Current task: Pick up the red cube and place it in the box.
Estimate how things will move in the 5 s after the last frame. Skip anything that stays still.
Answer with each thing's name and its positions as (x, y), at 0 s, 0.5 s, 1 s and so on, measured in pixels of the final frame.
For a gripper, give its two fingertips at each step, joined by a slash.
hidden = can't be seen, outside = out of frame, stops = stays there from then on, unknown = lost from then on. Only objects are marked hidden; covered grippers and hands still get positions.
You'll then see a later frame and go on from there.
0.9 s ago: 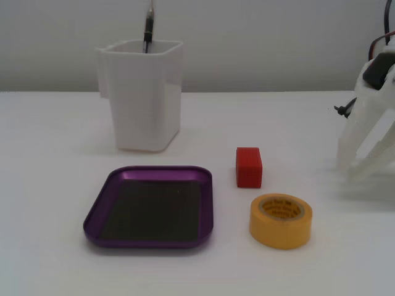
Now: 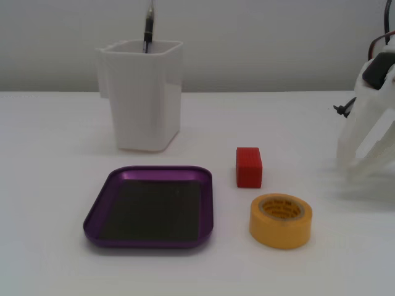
red cube: (249, 167) (249, 167) (249, 167) (249, 167) (260, 167) (267, 124) (253, 116) (183, 151) (165, 173) (164, 184) (164, 184)
gripper: (349, 185)/(348, 184) (314, 109)/(303, 99) (300, 134)/(270, 132) (276, 159)/(247, 160) (271, 177)/(247, 178) (274, 152)/(266, 153) (273, 100)/(265, 97) (195, 175)/(186, 173) (178, 186)/(169, 184) (177, 168)/(154, 164) outside

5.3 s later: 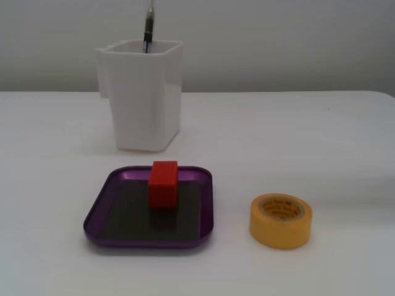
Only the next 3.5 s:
gripper: outside (325, 56)/(312, 45) (328, 152)/(317, 144) (340, 164)/(339, 163) (346, 177)/(346, 177) stops

